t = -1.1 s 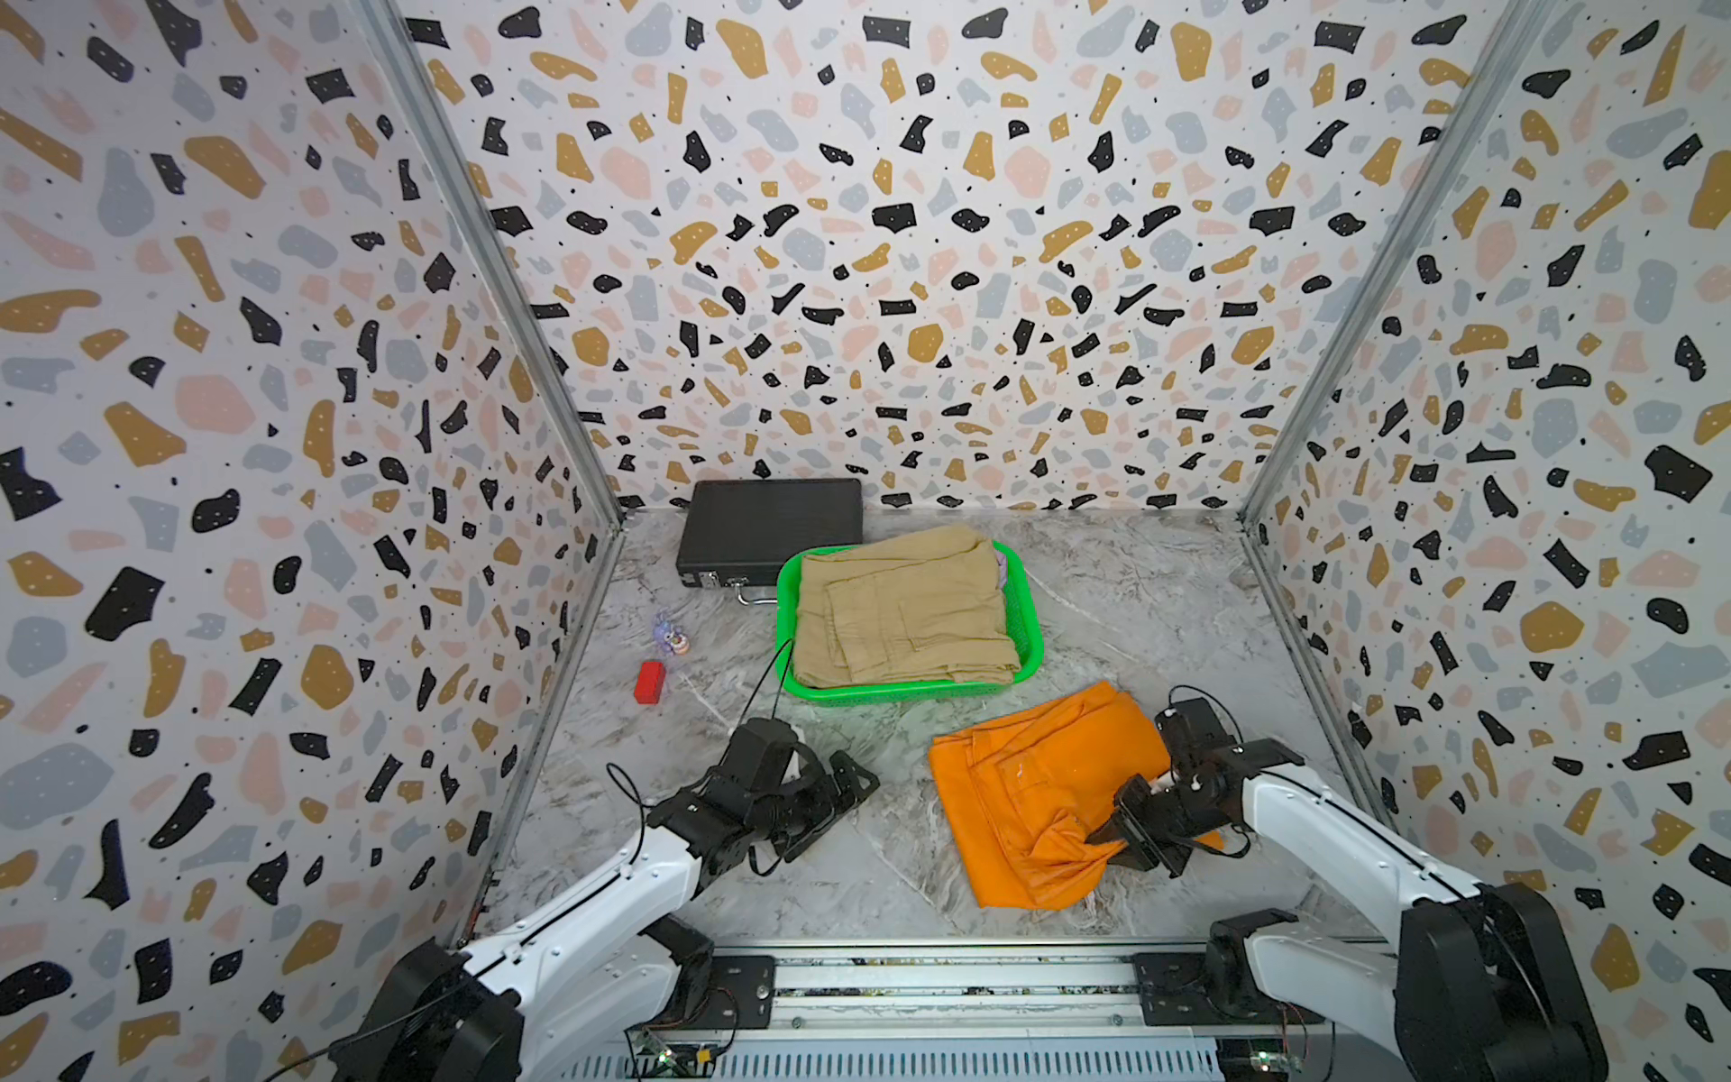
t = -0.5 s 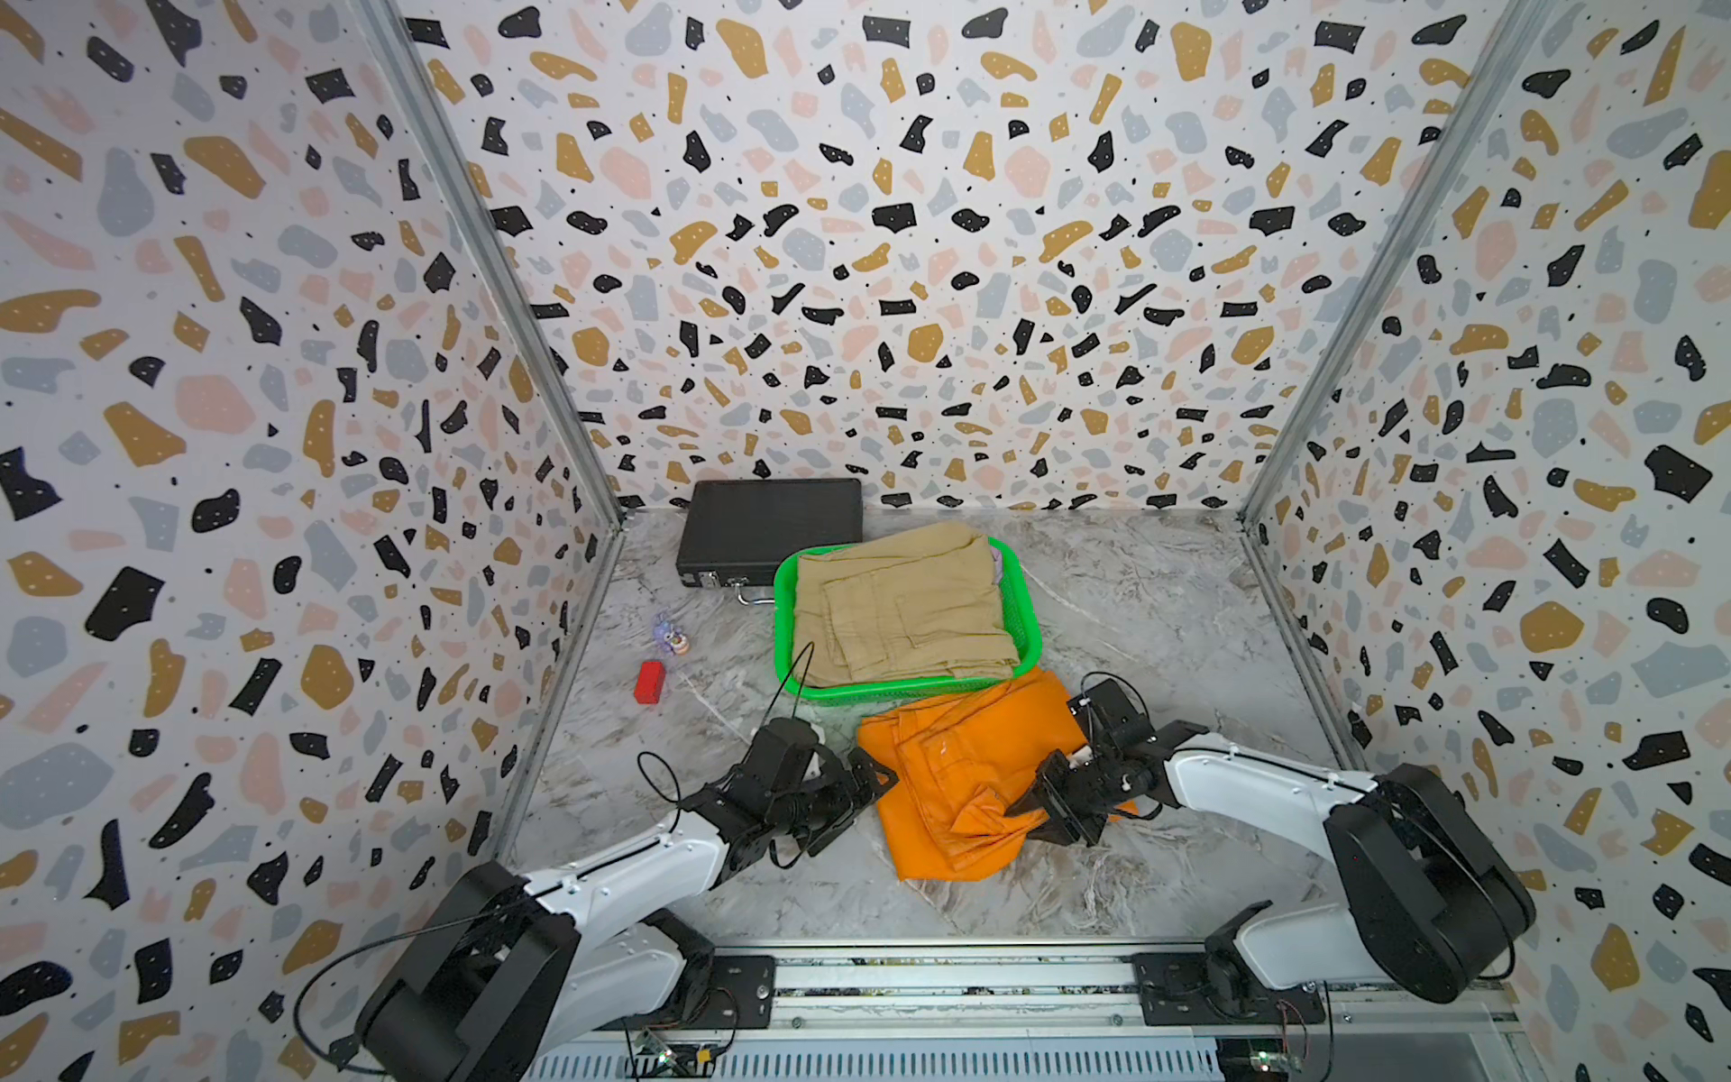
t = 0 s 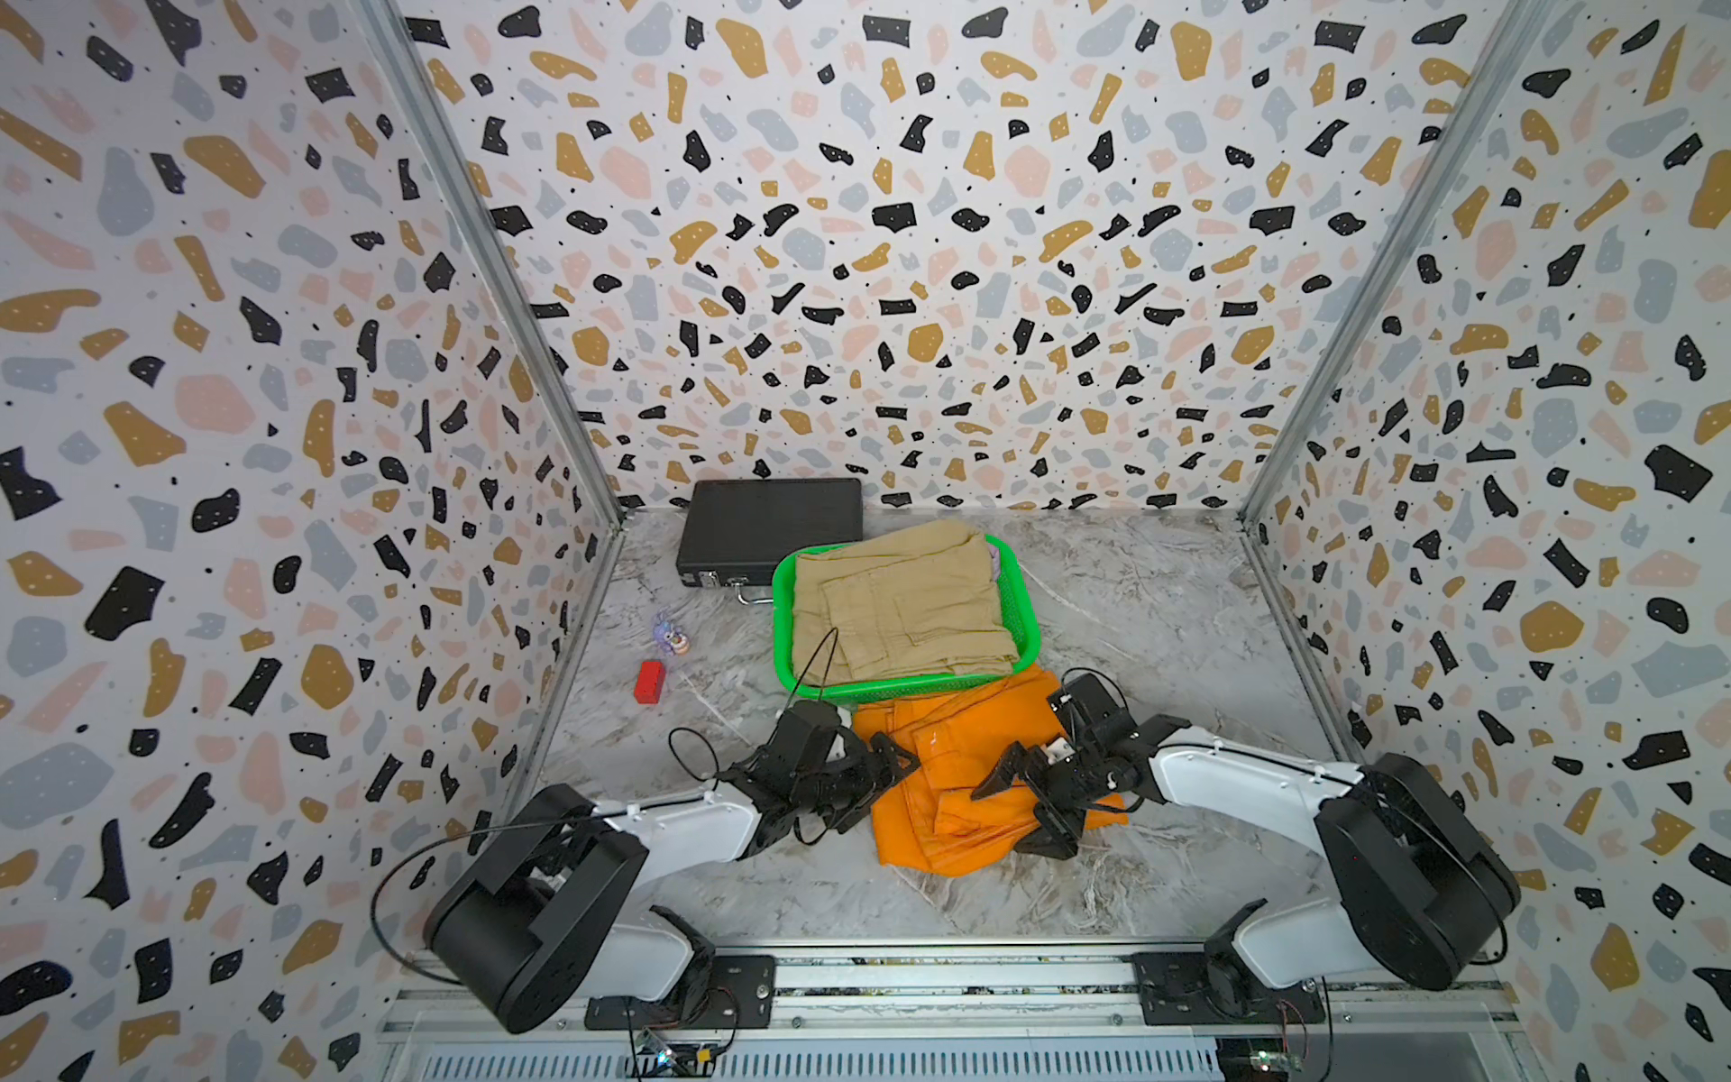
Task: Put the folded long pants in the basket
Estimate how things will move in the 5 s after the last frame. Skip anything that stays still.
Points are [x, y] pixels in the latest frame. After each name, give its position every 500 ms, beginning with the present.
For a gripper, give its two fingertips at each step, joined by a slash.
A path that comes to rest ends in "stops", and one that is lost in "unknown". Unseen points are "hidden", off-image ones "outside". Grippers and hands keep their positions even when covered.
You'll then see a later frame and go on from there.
folded orange pants: [974, 776] [976, 778] [950, 808] [920, 822] [919, 810] [925, 776] [923, 684] [902, 608] stops
robot's left gripper: [882, 795]/[917, 762] [901, 795]/[902, 794] [843, 829]/[845, 828] [822, 844]/[824, 843] [817, 844]/[820, 844] [823, 794]/[826, 793] [819, 703]/[821, 703] [812, 606]/[814, 605] stops
robot's right gripper: [973, 797]/[1016, 848] [979, 782]/[1026, 824] [997, 737]/[1055, 749] [980, 776]/[1032, 789] [992, 784]/[996, 785] [1013, 736]/[1017, 737] [999, 632]/[1003, 633] [970, 564]/[974, 565] [978, 597]/[983, 597] stops

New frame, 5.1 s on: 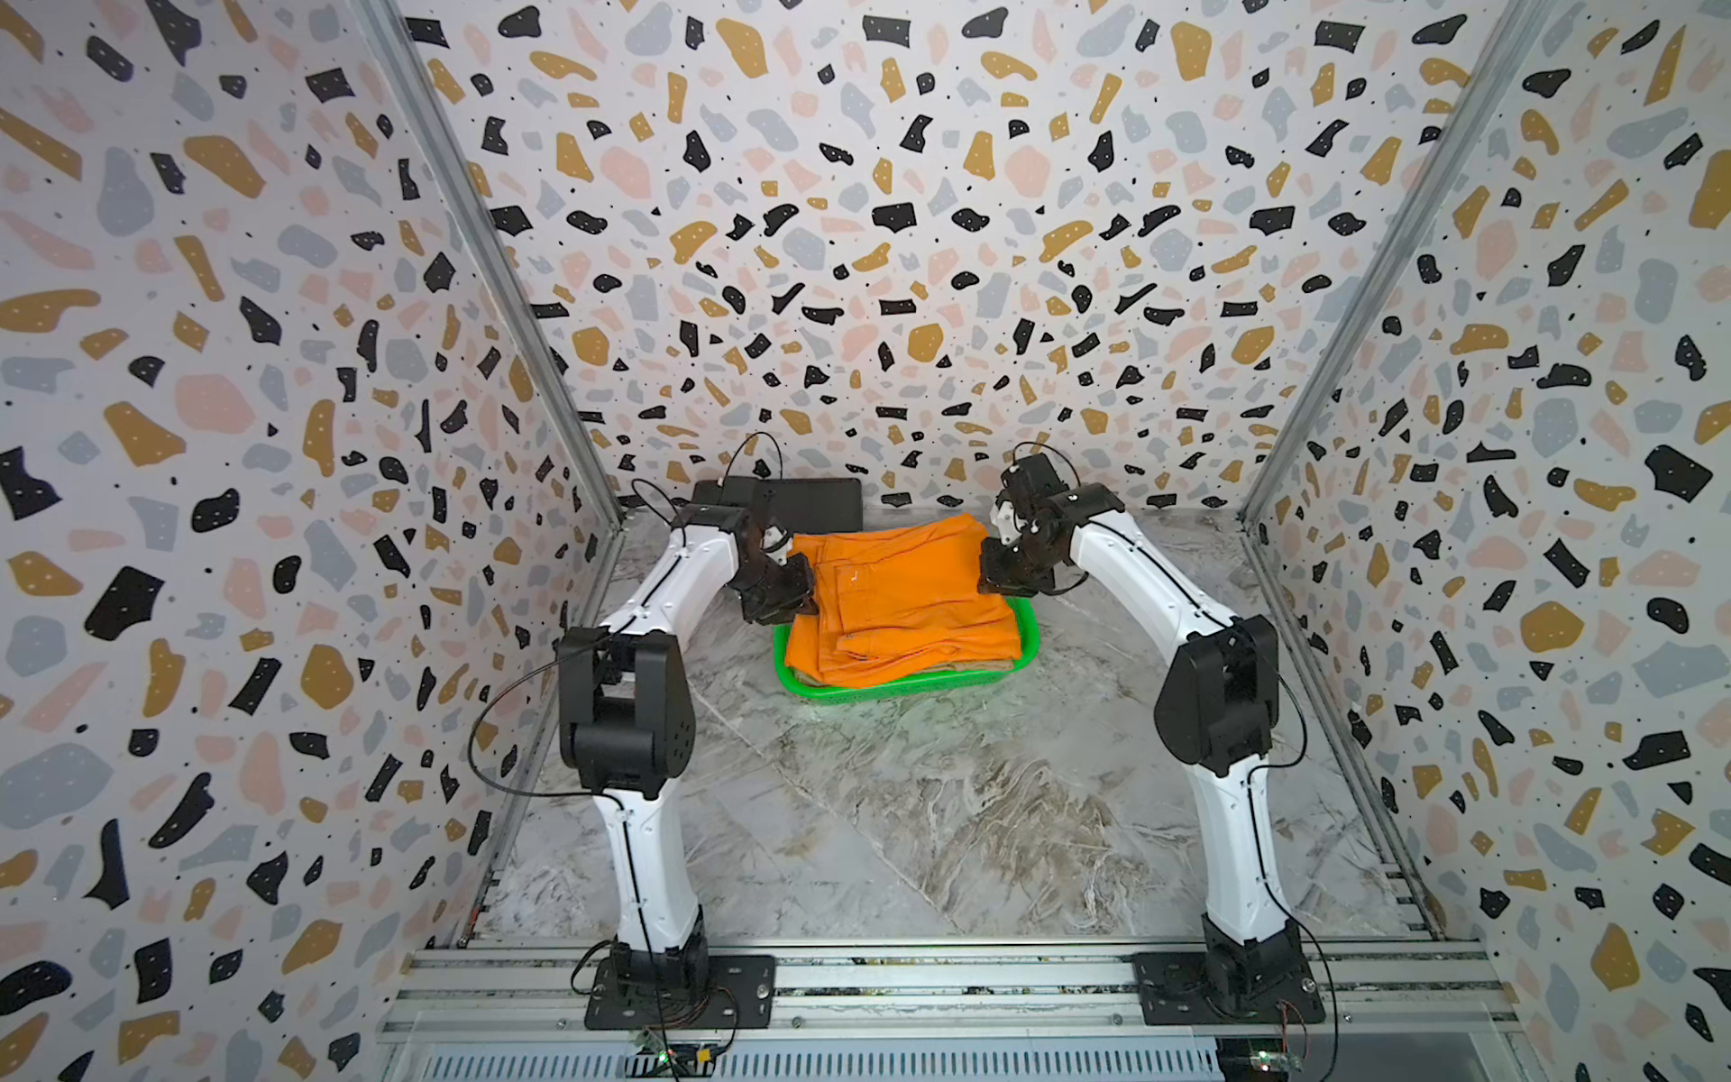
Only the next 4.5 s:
robot's left gripper: [810, 612]/[818, 608] [776, 568]/[801, 555] [844, 660]/[859, 651] [841, 632]/[859, 620] [840, 560]/[857, 549] [840, 585]/[861, 571] [667, 516]/[746, 510] [662, 700]/[734, 691] [682, 689]/[748, 682] [683, 679]/[751, 672]
robot's right gripper: [980, 587]/[996, 589] [992, 553]/[1018, 557] [958, 651]/[974, 654] [957, 618]/[980, 622] [939, 526]/[961, 528] [948, 567]/[971, 569] [1040, 532]/[1100, 526] [1105, 669]/[1178, 657] [1125, 682]/[1192, 670] [1139, 678]/[1207, 676]

